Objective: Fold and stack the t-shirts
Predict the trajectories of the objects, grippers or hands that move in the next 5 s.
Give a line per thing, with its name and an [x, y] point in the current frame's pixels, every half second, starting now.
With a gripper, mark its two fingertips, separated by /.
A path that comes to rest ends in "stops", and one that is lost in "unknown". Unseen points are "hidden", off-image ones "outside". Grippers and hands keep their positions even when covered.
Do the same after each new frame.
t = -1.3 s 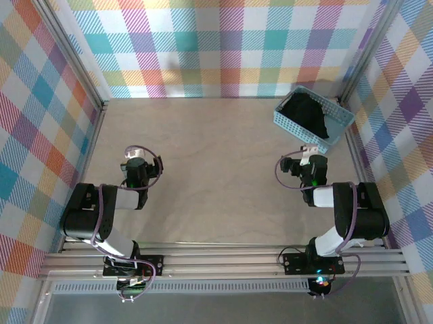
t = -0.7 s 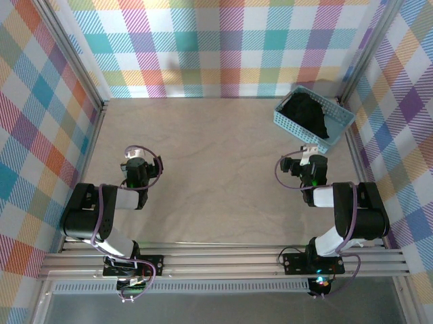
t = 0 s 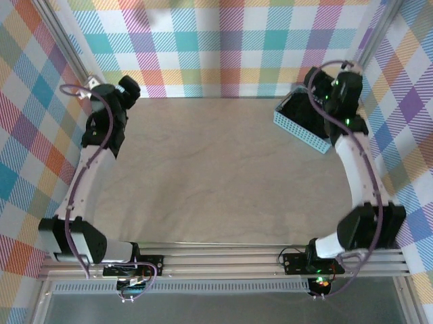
black t-shirt: [305, 115] [305, 99] [305, 84] [305, 69] [243, 107] [200, 159] [199, 159] [198, 157] [196, 156] [185, 144] [184, 131]
robot's left gripper: [111, 102]/[129, 83] [188, 105]/[205, 93] [184, 109]/[201, 98] [182, 114]/[199, 103] [154, 124]/[175, 112] [159, 156]/[178, 145] [189, 182]/[207, 173] [194, 186]/[206, 182] [190, 165]/[190, 165] [162, 147]/[163, 146] [139, 92]/[139, 91]
robot's right gripper: [314, 73]/[335, 85] [301, 101]/[318, 113] [304, 109]/[304, 109] [313, 31]/[313, 32] [208, 92]/[212, 91] [236, 116]/[248, 120] [272, 128]/[280, 136] [248, 131]/[259, 138] [245, 153]/[255, 158] [247, 137]/[247, 137] [257, 90]/[257, 90]

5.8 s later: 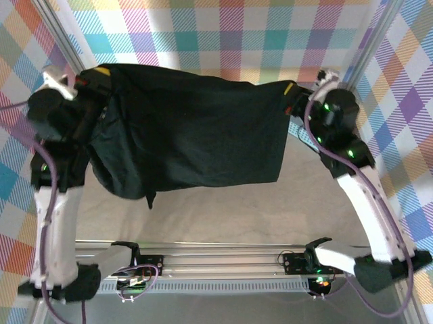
black t-shirt: [187, 131] [196, 152] [197, 153] [197, 153] [197, 153] [197, 152] [198, 151] [201, 152] [207, 153] stops
robot's left gripper: [106, 72]/[107, 71] [142, 119]/[151, 104] [126, 195]/[134, 184] [135, 194]/[142, 183] [167, 175]/[174, 166] [171, 175]/[178, 167] [169, 174]/[176, 166] stops
robot's right gripper: [291, 86]/[291, 86] [259, 103]/[271, 109] [248, 155]/[256, 160] [264, 165]/[273, 171] [267, 169]/[274, 174] [273, 169]/[273, 169] [275, 155]/[275, 155] [283, 163]/[283, 163] [292, 163]/[297, 166] [289, 170]/[295, 175] [289, 170]/[294, 173]

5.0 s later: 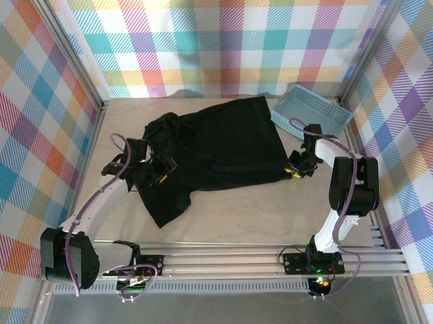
robot's left gripper: [166, 175]/[174, 167] [167, 175]/[174, 167] [166, 175]/[174, 167] [166, 176]/[174, 168] [167, 174]/[174, 166] [167, 173]/[174, 165] [152, 174]/[160, 165] [132, 181]/[142, 170] [136, 193]/[144, 183] [153, 223]/[162, 213] [160, 214]/[161, 213]
robot's right gripper: [289, 170]/[294, 174] [289, 172]/[290, 172] [290, 165]/[290, 165] [289, 161]/[289, 161] [292, 165]/[298, 168] [287, 166]/[293, 173] [285, 168]/[290, 175] [285, 172]/[290, 178] [288, 169]/[288, 169] stops

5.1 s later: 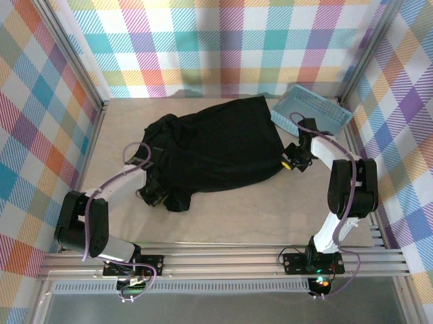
black t-shirt: [208, 150] [206, 151] [206, 153] [206, 153] [204, 153] [211, 137] [205, 133] [195, 132] [188, 109] [189, 93] [195, 130]
robot's left gripper: [163, 199]/[163, 199] [166, 215]/[167, 214] [137, 194]/[145, 185] [138, 196]/[145, 189] [140, 193]/[142, 192] [139, 153]/[139, 153] [89, 42]/[89, 41] [51, 36]/[51, 35] [113, 72]/[113, 72] [75, 35]/[75, 35] [126, 192]/[130, 176]
robot's right gripper: [285, 165]/[285, 165] [288, 163]/[288, 163] [290, 166]/[290, 166] [288, 166]/[288, 166] [287, 167]/[287, 167] [282, 146]/[282, 146] [302, 62]/[302, 62] [326, 46]/[326, 46] [293, 69]/[293, 69] [306, 42]/[306, 42] [297, 156]/[304, 164]

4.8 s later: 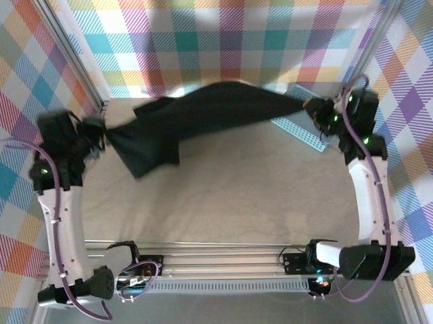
black t-shirt: [193, 120] [198, 146] [198, 146] [203, 160] [206, 161] [206, 161] [205, 162] [202, 166] [204, 164] [205, 157] [204, 148]
robot's left gripper: [103, 133]/[103, 121] [135, 194]/[140, 182] [155, 178]/[158, 173] [152, 193]/[157, 187] [141, 211]/[150, 202] [155, 241]/[164, 234] [163, 240]/[164, 240] [157, 244]/[158, 244] [154, 224]/[154, 224] [159, 167]/[159, 167] [152, 148]/[152, 148]
robot's right gripper: [306, 104]/[310, 109] [277, 162]/[285, 168] [266, 156]/[271, 159] [272, 186]/[279, 189] [283, 175]/[291, 181] [290, 189]/[298, 196] [290, 192]/[297, 200] [293, 197]/[294, 198] [293, 199]/[293, 199] [290, 173]/[290, 173] [288, 161]/[288, 161]

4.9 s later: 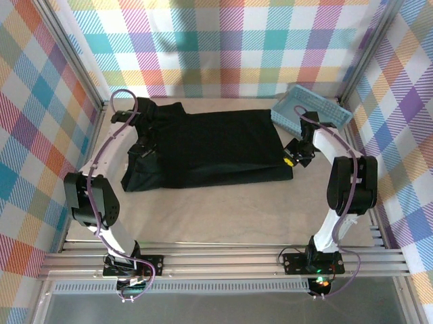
black t-shirt: [204, 148] [204, 147] [204, 146] [204, 146] [204, 146] [204, 146] [203, 146] [204, 149] [206, 162] [211, 174] [212, 178]
robot's left gripper: [153, 150]/[153, 149] [146, 148]/[146, 148] [145, 149]/[145, 148] [146, 144]/[146, 144] [121, 159]/[136, 148] [119, 195]/[128, 181] [124, 186]/[126, 182] [118, 186]/[118, 186] [117, 201]/[118, 200] [118, 217]/[118, 217] [115, 218]/[121, 204]
robot's right gripper: [289, 162]/[289, 162] [287, 158]/[287, 158] [286, 155]/[286, 155] [285, 153]/[285, 153] [286, 147]/[293, 154] [288, 170]/[297, 178] [288, 173]/[291, 176] [292, 173]/[292, 173] [297, 187]/[297, 187] [304, 210]/[304, 210] [299, 201]/[308, 209]

